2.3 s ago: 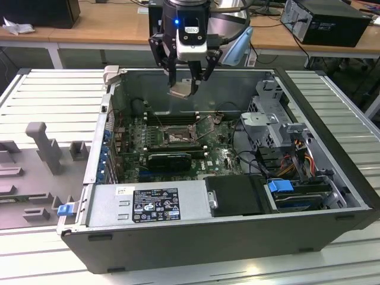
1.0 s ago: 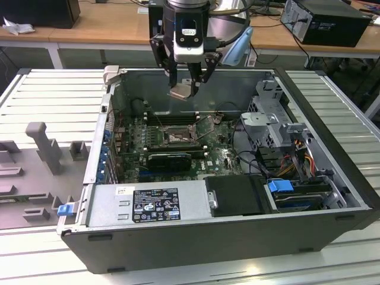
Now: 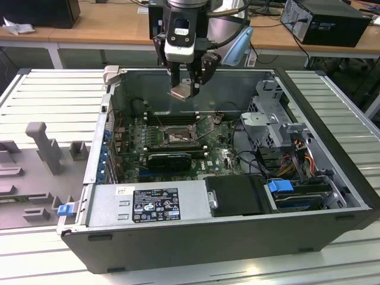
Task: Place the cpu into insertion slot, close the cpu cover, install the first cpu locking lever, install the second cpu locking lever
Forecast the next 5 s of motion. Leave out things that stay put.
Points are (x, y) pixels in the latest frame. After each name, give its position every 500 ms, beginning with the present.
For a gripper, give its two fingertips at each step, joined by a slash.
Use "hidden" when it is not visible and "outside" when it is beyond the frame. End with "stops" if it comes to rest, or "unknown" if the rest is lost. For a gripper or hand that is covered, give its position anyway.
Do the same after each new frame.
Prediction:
gripper: (193, 95)/(177, 87) (193, 96)/(178, 87) (193, 96)/(178, 87) (193, 97)/(179, 87) (193, 97)/(180, 87) (193, 98)/(181, 87) (193, 98)/(181, 87) (193, 98)/(182, 87) (192, 99)/(183, 87) stops

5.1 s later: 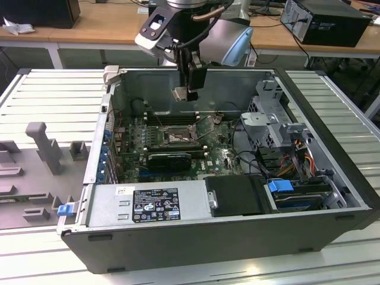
silver CPU chip: (184, 94) (184, 94) (185, 95) (185, 96) (185, 99) (185, 103) (184, 107) (184, 111) (183, 115) (182, 119) (182, 121)
gripper: (191, 100)/(186, 88) (191, 101)/(186, 88) (190, 101)/(187, 89) (190, 103)/(187, 91) (190, 107)/(187, 95) (189, 111)/(187, 98) (189, 115)/(186, 103) (189, 120)/(186, 107) (188, 124)/(186, 112) (187, 127)/(184, 115) (186, 129)/(184, 117)

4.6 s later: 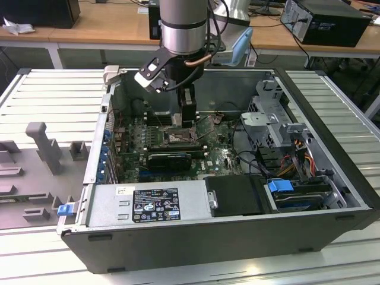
silver CPU chip: (182, 119) (181, 121) (181, 123) (181, 125) (181, 126) (181, 128) (181, 129) (180, 131) (180, 133) stops
gripper: (187, 128)/(184, 115) (186, 130)/(184, 117) (186, 132)/(184, 119) (185, 133)/(184, 120) (185, 134)/(183, 122) (185, 136)/(183, 123) (185, 137)/(183, 124) (184, 137)/(182, 125) (183, 140)/(182, 128) stops

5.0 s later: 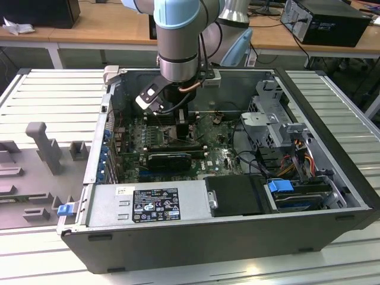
gripper: (182, 141)/(180, 129) (181, 142)/(180, 130) (182, 142)/(180, 129) (182, 141)/(180, 127) (182, 140)/(180, 126) (181, 135)/(181, 131) (181, 133)/(181, 132) (181, 132)/(181, 131) (183, 131)/(183, 131) stops

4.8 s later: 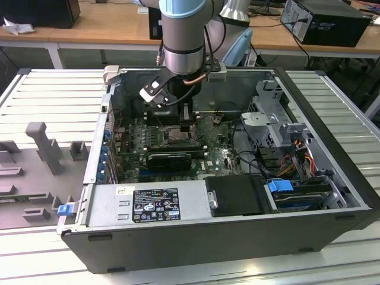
gripper: (185, 131)/(185, 131) (186, 129)/(186, 129) (188, 129)/(188, 129) (188, 124)/(188, 124) (191, 120)/(191, 120) (205, 120)/(205, 119) (218, 119)/(218, 119) (220, 122)/(220, 121) (216, 123)/(216, 123) (213, 123)/(213, 123) (211, 123)/(211, 123)

